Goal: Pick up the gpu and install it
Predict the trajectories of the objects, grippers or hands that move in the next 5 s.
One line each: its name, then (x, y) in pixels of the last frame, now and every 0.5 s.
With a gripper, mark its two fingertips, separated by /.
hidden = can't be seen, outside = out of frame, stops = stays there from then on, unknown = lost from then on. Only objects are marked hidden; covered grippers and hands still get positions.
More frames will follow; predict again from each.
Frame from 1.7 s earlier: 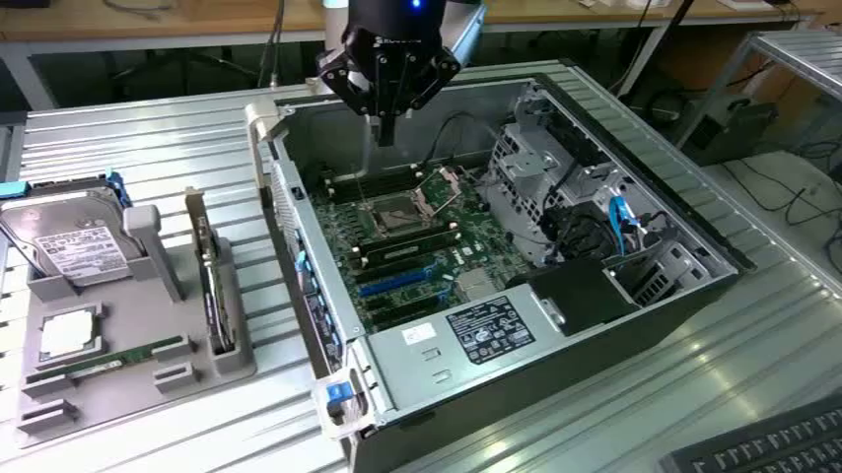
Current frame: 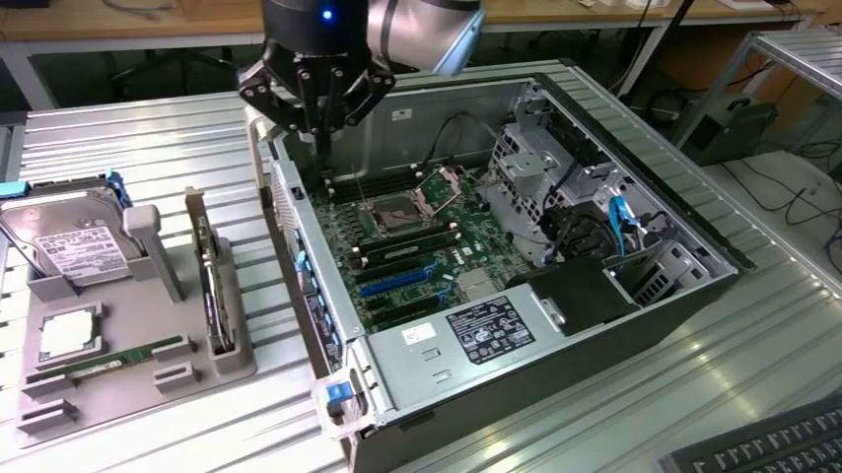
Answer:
gripper: (322, 159)/(321, 159) (290, 172)/(289, 172) (271, 182)/(270, 183) (252, 194)/(251, 194) (231, 205)/(231, 206) (205, 219)/(204, 219) (197, 223)/(197, 223) (197, 223)/(197, 223) (199, 222)/(194, 223) (214, 224)/(182, 230) (216, 232)/(185, 238)

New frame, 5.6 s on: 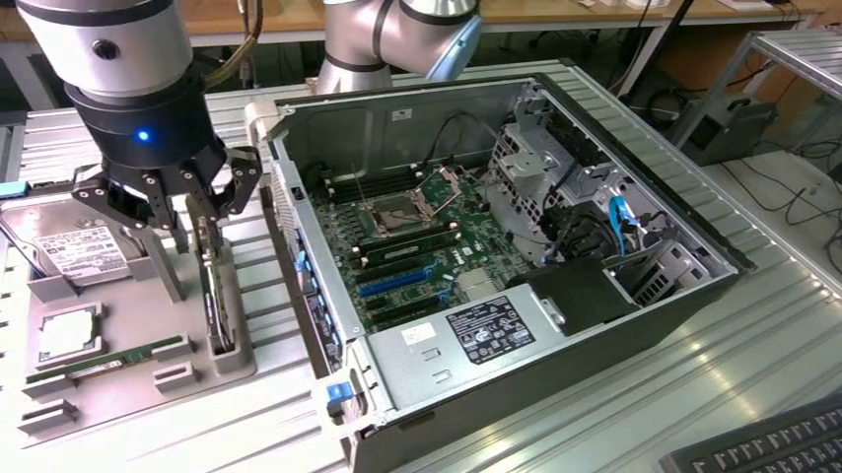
gripper: (218, 243)/(188, 248) (219, 250)/(189, 255) (219, 259)/(190, 265) (221, 267)/(192, 273) (223, 274)/(194, 280) (222, 279)/(194, 285) (223, 284)/(195, 290) stops

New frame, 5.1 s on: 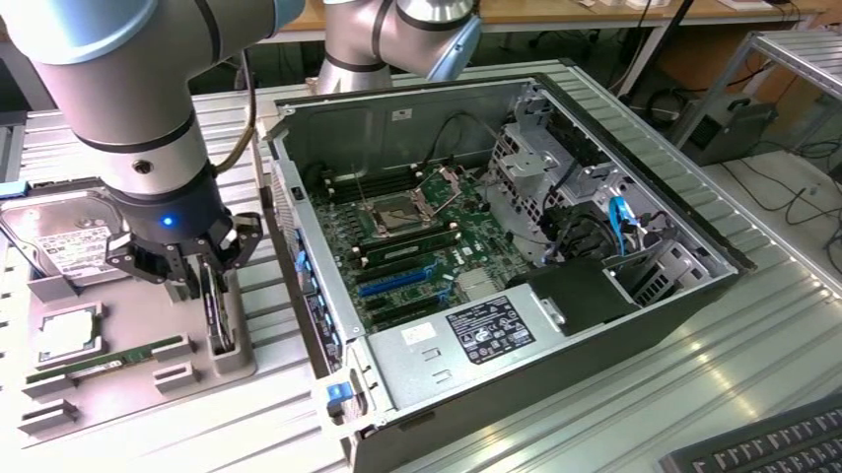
graphics card: (214, 284) (214, 284) (213, 284) (212, 285) (212, 285) (207, 277) (203, 270) (199, 262) (197, 251) (199, 235) (207, 216)
gripper: (224, 289)/(198, 294) (220, 290)/(203, 293) (220, 290)/(203, 293) (220, 290)/(203, 294) (220, 290)/(203, 294) (218, 286)/(202, 290) (215, 277)/(198, 281) (210, 262)/(192, 266) (206, 248)/(187, 251) (206, 229)/(186, 233) (217, 207)/(197, 211)

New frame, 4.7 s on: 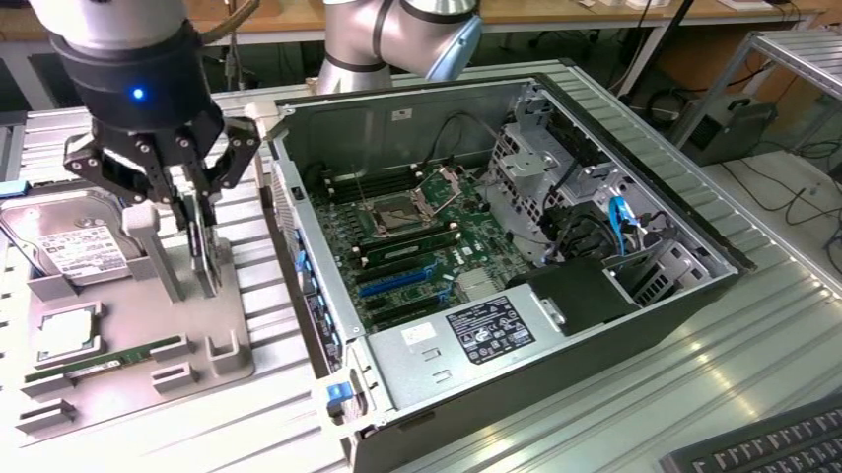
graphics card: (200, 229) (212, 208) (236, 179) (268, 158) (304, 142) (333, 141) (363, 141) (390, 146) (414, 152) (434, 158) (451, 162)
gripper: (209, 220)/(190, 224) (222, 198)/(202, 202) (243, 171)/(222, 174) (271, 143)/(250, 146) (302, 128)/(281, 131) (340, 123)/(321, 125) (365, 124)/(347, 127) (393, 130)/(376, 132) (416, 136)/(400, 139) (437, 142)/(422, 145) (456, 148)/(441, 150)

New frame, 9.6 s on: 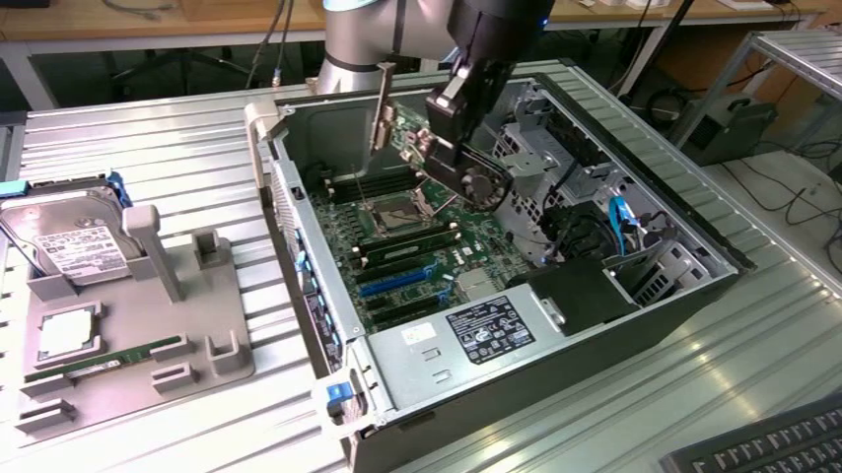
graphics card: (443, 156) (441, 156) (440, 157) (438, 158) (437, 159) (437, 160) (437, 162) (437, 165) (437, 168) (437, 172) (437, 176)
gripper: (456, 153)/(449, 161) (456, 154)/(449, 162) (455, 154)/(450, 163) (454, 154)/(450, 164) (453, 155)/(451, 165) (452, 156)/(452, 166) (452, 157)/(453, 167) (451, 158)/(454, 169) (451, 160)/(456, 170) stops

